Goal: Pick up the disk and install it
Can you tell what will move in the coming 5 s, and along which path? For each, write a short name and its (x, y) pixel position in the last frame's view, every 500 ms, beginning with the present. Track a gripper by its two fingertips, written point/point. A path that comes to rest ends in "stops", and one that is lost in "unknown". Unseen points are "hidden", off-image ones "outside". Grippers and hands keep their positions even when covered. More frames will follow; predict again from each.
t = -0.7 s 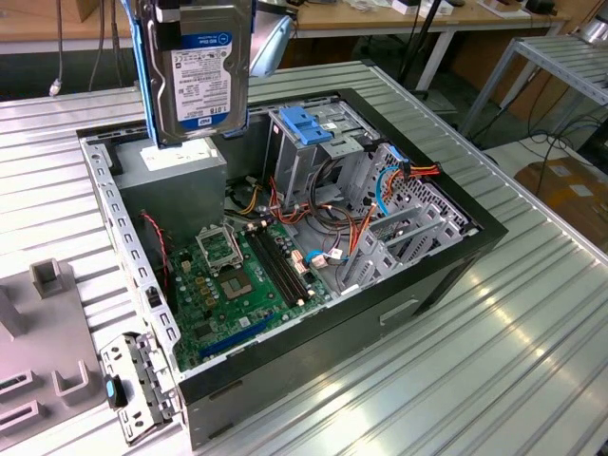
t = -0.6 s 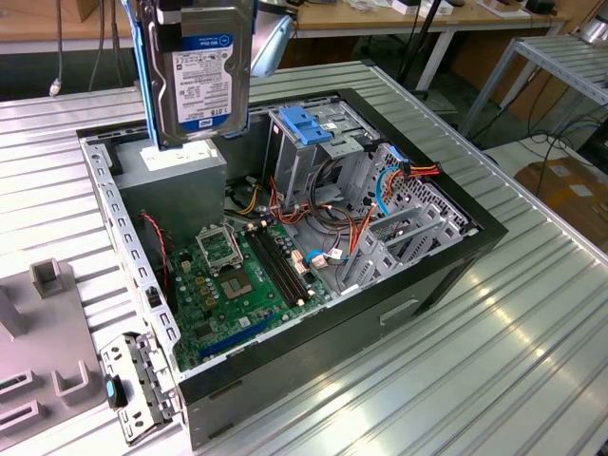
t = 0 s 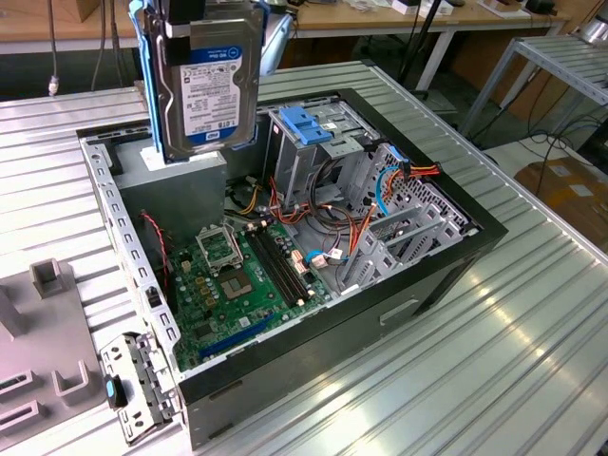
hard disk in blue caddy: (203, 83) (199, 86) (200, 92) (208, 101) (240, 104) (269, 105) (288, 106) (297, 116) (309, 130) (321, 138) (333, 138)
gripper: (177, 55)/(188, 69) (170, 58)/(181, 73) (173, 62)/(184, 78) (182, 75)/(194, 92) (213, 80)/(226, 96) (246, 76)/(260, 91) (266, 77)/(280, 92) (276, 90)/(291, 106) (287, 103)/(303, 119) (300, 111)/(316, 128) (313, 110)/(329, 127)

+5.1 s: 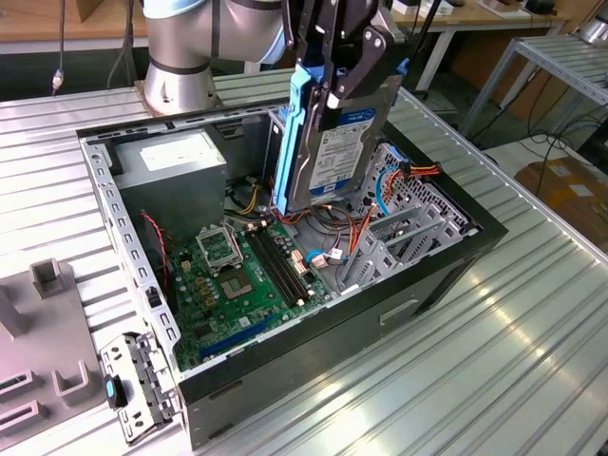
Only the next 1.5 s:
hard disk in blue caddy: (335, 138) (345, 143) (354, 151) (362, 160)
gripper: (316, 111)/(332, 127) (326, 117)/(343, 133) (334, 126)/(351, 143) (344, 132)/(361, 149)

